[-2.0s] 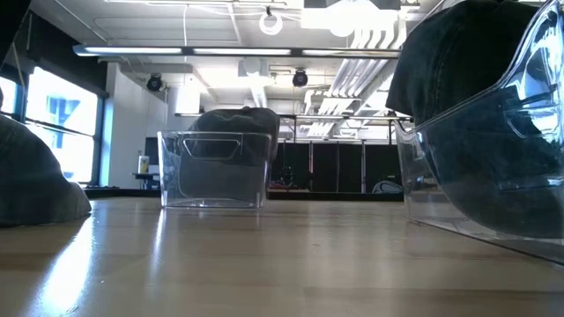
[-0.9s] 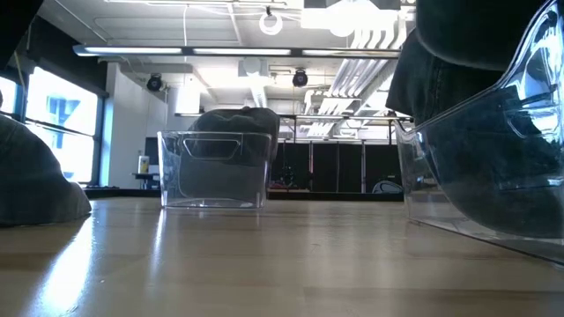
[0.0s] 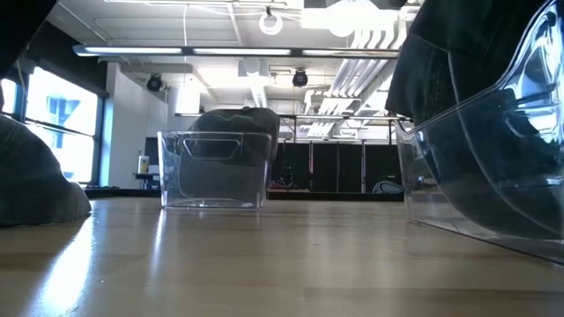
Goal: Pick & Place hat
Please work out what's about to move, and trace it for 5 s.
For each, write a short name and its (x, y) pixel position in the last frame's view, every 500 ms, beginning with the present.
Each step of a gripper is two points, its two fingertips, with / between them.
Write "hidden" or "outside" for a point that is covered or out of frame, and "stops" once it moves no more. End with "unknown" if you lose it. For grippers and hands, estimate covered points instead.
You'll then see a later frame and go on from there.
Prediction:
black baseball cap: (498, 101) (498, 104) (498, 104) (496, 106) (492, 111) (492, 111) (490, 110) stops
robot's left gripper: outside (418, 0)/outside outside outside outside (447, 17)/(448, 16) (436, 13)/(437, 12) outside (35, 59)/(14, 39) outside outside

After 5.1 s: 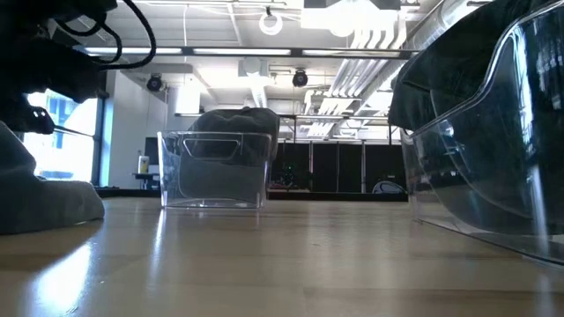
gray baseball cap: (41, 187) (146, 97) (191, 41) hidden hidden hidden hidden hidden hidden hidden (223, 11)

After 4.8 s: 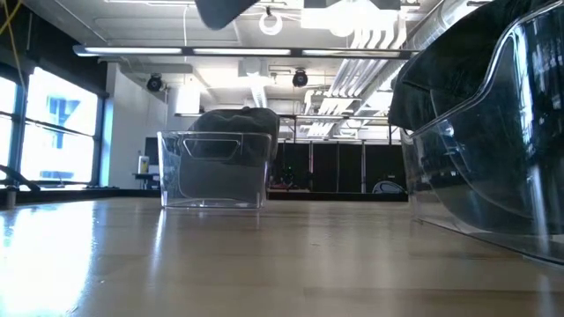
gray baseball cap: (223, 11) hidden hidden hidden hidden hidden hidden (212, 8) (228, 55) (223, 79) (224, 104)
robot's left gripper: outside outside outside outside outside outside outside outside outside (208, 34)/(208, 34) (208, 77)/(208, 77)
robot's right gripper: outside outside outside outside outside outside outside outside outside (244, 35)/(244, 35) (251, 60)/(251, 61)

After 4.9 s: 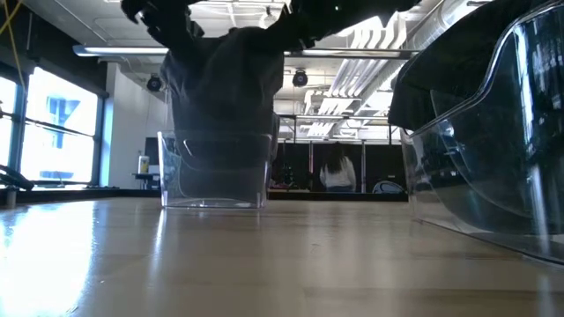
gray baseball cap: (224, 100) (226, 119) (228, 138) (229, 144) (228, 142) (226, 136) (223, 135) (225, 143) stops
robot's left gripper: (207, 70)/(207, 70) (207, 100)/(206, 100) (214, 102)/(215, 102) (206, 63)/(208, 57) (178, 81)/(178, 78) (193, 79)/(193, 79) (194, 77)/(194, 77) (191, 70)/(191, 70) (190, 65)/(190, 65) (196, 87)/(196, 87) (206, 111)/(206, 111)
robot's right gripper: (249, 54)/(249, 54) (257, 75)/(258, 76) (260, 67)/(264, 73) (270, 81)/(277, 98) (238, 91)/(242, 108) (225, 66)/(224, 81) (219, 62)/(218, 71) (225, 48)/(224, 68) (247, 76)/(254, 90) (259, 123)/(261, 127) (243, 133)/(243, 133)

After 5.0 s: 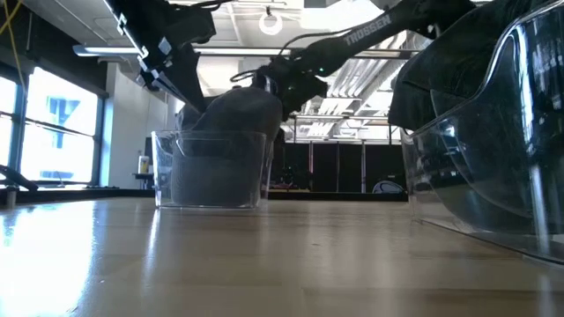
robot's left gripper: (206, 111)/(206, 111) (228, 95)/(228, 95) (233, 123)/(233, 123) (239, 79)/(239, 79) (227, 43)/(227, 43) (229, 101)/(229, 101) (240, 114)/(240, 114) (258, 53)/(258, 53) (254, 27)/(254, 27) (270, 10)/(270, 10) (271, 10)/(271, 10)
robot's right gripper: (243, 133)/(243, 133) (241, 120)/(241, 120) (244, 89)/(244, 89) (244, 115)/(243, 119) (256, 103)/(259, 115) (306, 34)/(304, 46) (358, 10)/(355, 24) outside (430, 4)/(429, 5) (455, 39)/(455, 39) (444, 87)/(444, 87)

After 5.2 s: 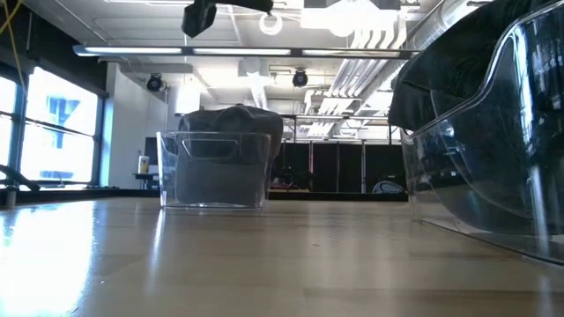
robot's left gripper: (271, 11)/(271, 11) (244, 41)/(244, 41) (184, 59)/(184, 59) (162, 97)/(162, 97) (151, 85)/(151, 85) (138, 74)/(138, 74) (135, 70)/(135, 70) (140, 78)/(140, 78) stops

